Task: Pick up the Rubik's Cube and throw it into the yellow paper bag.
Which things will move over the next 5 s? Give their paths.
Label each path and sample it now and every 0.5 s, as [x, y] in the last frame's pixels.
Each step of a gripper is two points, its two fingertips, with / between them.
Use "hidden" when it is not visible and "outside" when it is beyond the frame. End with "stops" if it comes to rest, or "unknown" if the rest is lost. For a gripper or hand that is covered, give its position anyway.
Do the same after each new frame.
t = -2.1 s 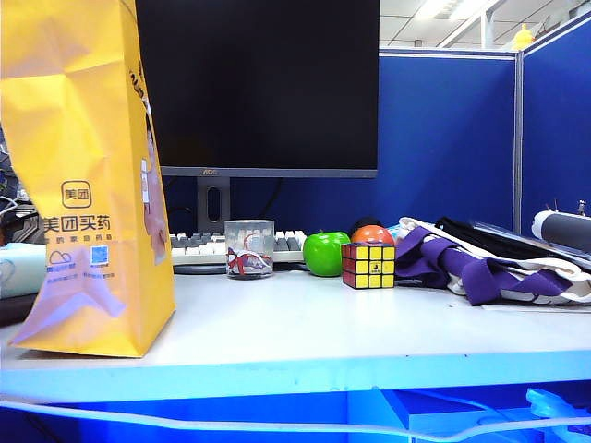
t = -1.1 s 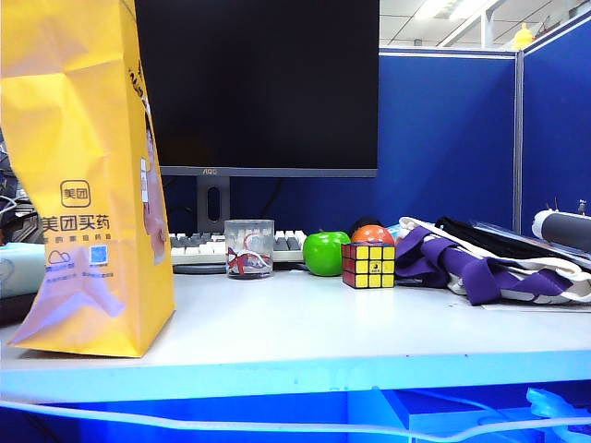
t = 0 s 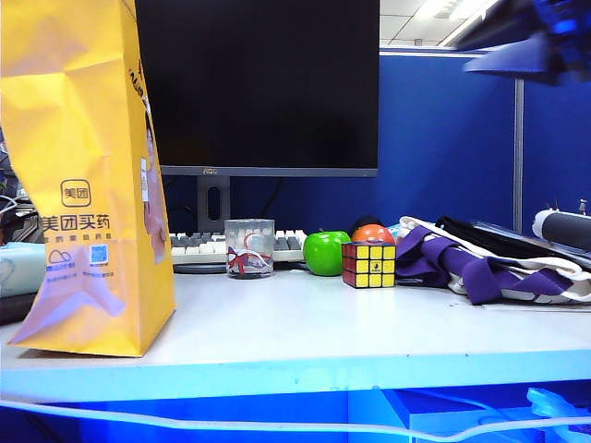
Rubik's Cube: [368, 265] [368, 265] [368, 265] [368, 265] [368, 265] [367, 261] [360, 188] hidden hidden hidden hidden
robot's right gripper: [454, 49]/[468, 67] [380, 96]/[416, 125] [347, 183]/[388, 186] [347, 223]/[387, 223] [340, 249]/[381, 251] [345, 252]/[385, 252] [342, 212]/[369, 216] outside outside outside outside

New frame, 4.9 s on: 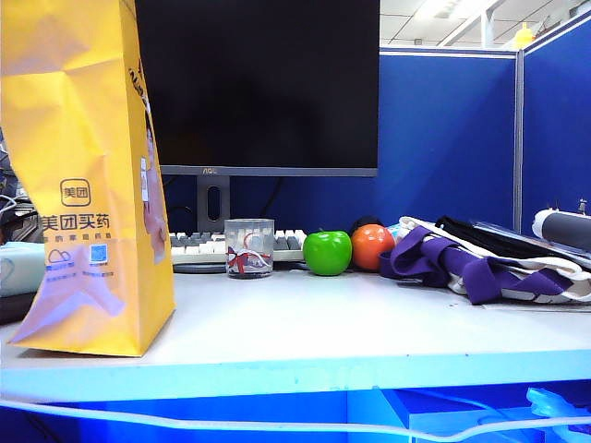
yellow paper bag: [87, 175] [71, 183] [74, 181] [78, 180] stops
robot's right gripper: outside outside outside outside outside outside/[478, 19] [425, 105]/[482, 129] [451, 103]/[451, 103] [459, 101]/[459, 101] [485, 89]/[485, 89] outside

